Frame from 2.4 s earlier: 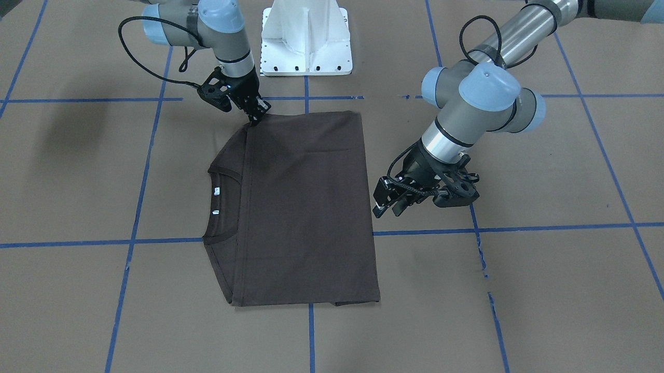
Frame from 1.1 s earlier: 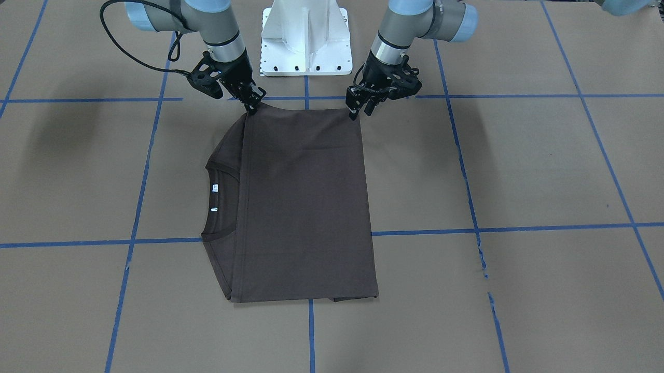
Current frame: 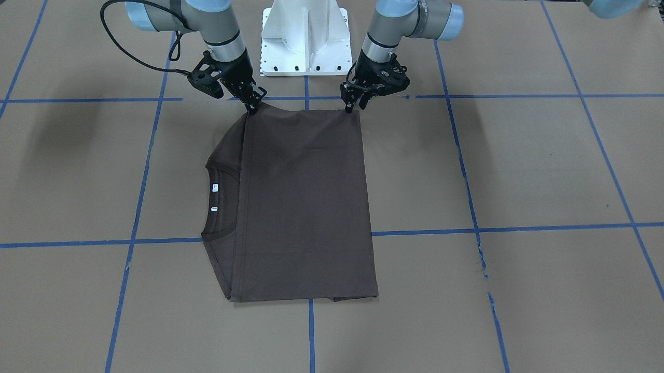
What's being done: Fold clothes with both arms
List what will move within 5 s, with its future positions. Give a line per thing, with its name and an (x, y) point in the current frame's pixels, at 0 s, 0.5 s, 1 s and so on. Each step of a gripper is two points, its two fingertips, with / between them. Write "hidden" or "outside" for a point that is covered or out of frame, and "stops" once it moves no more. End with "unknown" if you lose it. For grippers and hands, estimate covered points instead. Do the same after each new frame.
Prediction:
dark brown t-shirt: (294, 207) (294, 207) (294, 207) (294, 199) (294, 180) (294, 160) (295, 169) (298, 185) (300, 200) (308, 218) (314, 232)
robot's left gripper: (360, 110)/(347, 114) (361, 111)/(348, 115) (358, 113)/(350, 115) (353, 113)/(352, 113) (350, 93)/(349, 93) (344, 56)/(343, 56) (347, 87)/(347, 88) (369, 155)/(369, 155) (383, 201)/(383, 201) (416, 273)/(410, 274) (450, 274)/(412, 277)
robot's right gripper: (255, 113)/(254, 113) (254, 114)/(253, 113) (255, 113)/(253, 112) (254, 113)/(253, 113) (250, 104)/(248, 104) (248, 80)/(247, 80) (247, 114)/(245, 113) (257, 175)/(256, 174) (263, 209)/(262, 208) (265, 272)/(255, 266) (228, 300)/(196, 281)

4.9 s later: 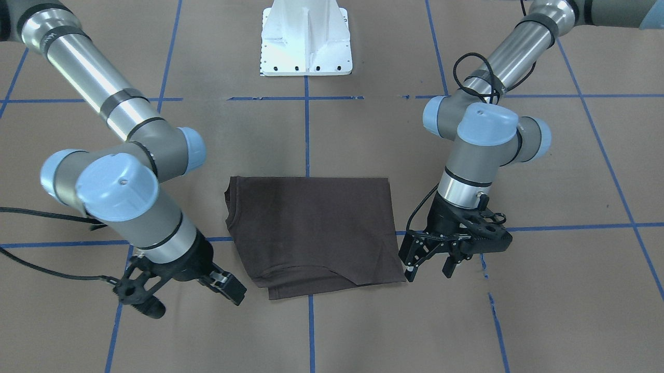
robot's left gripper: (441, 278)/(412, 281) (507, 269)/(465, 265) outside/(615, 259) outside outside outside outside outside outside stops
robot's right gripper: (241, 300)/(211, 282) (147, 300)/(112, 287) (6, 300)/outside outside outside outside outside stops

